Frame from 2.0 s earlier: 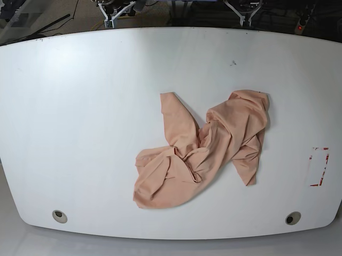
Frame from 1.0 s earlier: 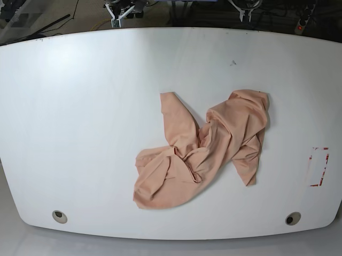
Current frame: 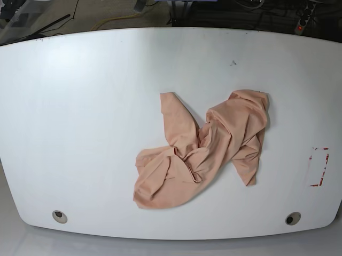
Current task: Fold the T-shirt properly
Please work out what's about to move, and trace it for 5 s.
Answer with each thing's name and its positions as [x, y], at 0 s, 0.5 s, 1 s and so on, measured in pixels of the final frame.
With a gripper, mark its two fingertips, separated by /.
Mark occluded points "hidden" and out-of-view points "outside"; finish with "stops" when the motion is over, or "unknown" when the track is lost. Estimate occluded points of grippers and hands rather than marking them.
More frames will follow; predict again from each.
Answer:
robot's left gripper: outside [270, 1]/outside [276, 32]/[255, 29] [282, 69]/[253, 65] [283, 82]/[255, 79] [301, 87]/[273, 86] [307, 85]/[279, 86] [307, 91]/[279, 91] [301, 92]/[274, 92] [285, 110]/[258, 109] [272, 107]/[247, 104]
robot's right gripper: outside [118, 4]/[108, 7] [121, 43]/[110, 45] [129, 81]/[118, 84] [149, 112]/[129, 119] [187, 131]/[169, 140] [180, 150]/[163, 161] [178, 151]/[161, 161] [170, 162]/[164, 166] [170, 164]/[169, 164] [164, 175]/[163, 175]

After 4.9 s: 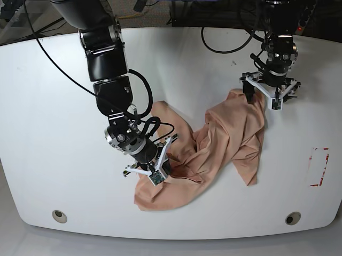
peach T-shirt: [203, 151] [201, 153] [203, 151] [207, 180] [221, 213] [216, 203] [216, 164] [215, 126] [206, 113] [205, 110] [205, 109]
robot's left gripper: [278, 107]/[253, 105] [261, 112]/[252, 111] [276, 124]/[274, 123] [324, 192]/[322, 192] outside [325, 200]/[323, 199] [297, 123]/[295, 122] [295, 89]/[293, 88] [292, 76]/[290, 75] [288, 76]/[284, 73] [312, 67]/[295, 57]
robot's right gripper: [167, 172]/[167, 172] [159, 179]/[159, 180] [135, 213]/[135, 213] outside outside outside [69, 164]/[68, 165] [80, 114]/[80, 114] [89, 83]/[89, 83] [94, 78]/[84, 79] [103, 82]/[87, 85]

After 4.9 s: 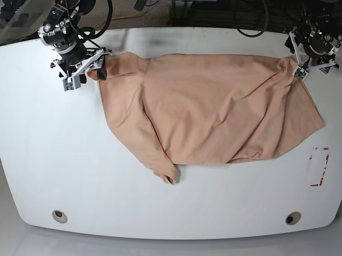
robot's left gripper: [309, 68]/[293, 56] [332, 72]/[315, 66] [341, 73]/[324, 70] [341, 77]/[324, 74] [329, 67]/[314, 68] [325, 93]/[310, 94] [291, 108]/[285, 107] [306, 105]/[301, 104] [302, 110]/[297, 108] [303, 133]/[298, 132] [327, 144]/[310, 140]
robot's right gripper: [103, 78]/[86, 80] [108, 105]/[90, 108] [112, 138]/[97, 139] [132, 141]/[118, 142] [134, 136]/[134, 136] [125, 131]/[125, 131] [127, 125]/[126, 125] [123, 124]/[123, 124] stops

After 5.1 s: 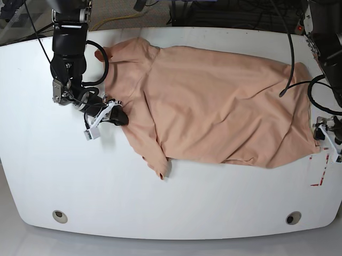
peach T-shirt: [206, 105] [206, 105] [206, 105] [206, 105] [209, 98] [207, 124] [203, 135] [199, 147] [194, 158] [198, 115] [197, 103]
robot's left gripper: [332, 142]/[315, 138] [322, 98]/[304, 93] [306, 80]/[289, 77] [296, 79]/[292, 79] [305, 84]/[304, 84] [321, 131]/[320, 131] outside outside [317, 147]/[316, 146] [311, 83]/[310, 83] [317, 76]/[299, 66]
robot's right gripper: [124, 124]/[123, 124] [124, 124]/[123, 124] [124, 124]/[124, 124] [124, 124]/[124, 124] [126, 115]/[126, 115] [118, 150]/[117, 150] [98, 224]/[97, 225] [72, 252]/[71, 252] [79, 172]/[78, 173] [85, 103]/[84, 103] [95, 87]/[82, 92]

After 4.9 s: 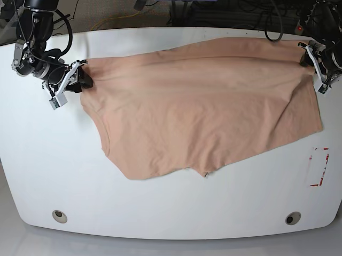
peach T-shirt: [197, 103] [197, 102] [197, 102] [197, 102] [197, 102] [197, 102] [197, 102] [197, 102] [197, 99] [200, 125] [194, 182]
robot's left gripper: [314, 74]/[303, 68] outside/[329, 78] outside/[333, 96] outside/[334, 103] outside/[336, 99] [338, 106]/[319, 108] [323, 107]/[305, 110] [305, 115]/[296, 116] [299, 117]/[299, 117] [322, 160]/[322, 160] outside
robot's right gripper: [90, 88]/[84, 91] [93, 110]/[74, 117] [100, 153]/[82, 156] [116, 159]/[99, 160] [133, 159]/[117, 160] [135, 158]/[133, 158] [135, 157]/[134, 157] [136, 155]/[135, 155] [133, 152]/[133, 152] [114, 194]/[114, 195] outside

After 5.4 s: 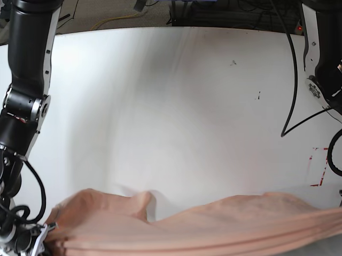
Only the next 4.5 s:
peach T-shirt: [190, 227] [191, 172] [193, 117] [192, 103] [192, 99] stops
robot's left gripper: outside [329, 148]/[329, 148] [318, 87]/[317, 87] [314, 65]/[313, 65] [322, 87]/[303, 78] [331, 113]/[311, 106] [322, 130]/[302, 123] [310, 141]/[291, 140] [293, 144]/[276, 146] [287, 150]/[271, 153]
robot's right gripper: outside [67, 159]/[66, 160] [85, 94]/[85, 94] [92, 58]/[84, 61] [82, 90]/[57, 95] [86, 113]/[65, 113] [107, 114]/[86, 115] [99, 115]/[99, 115] stops

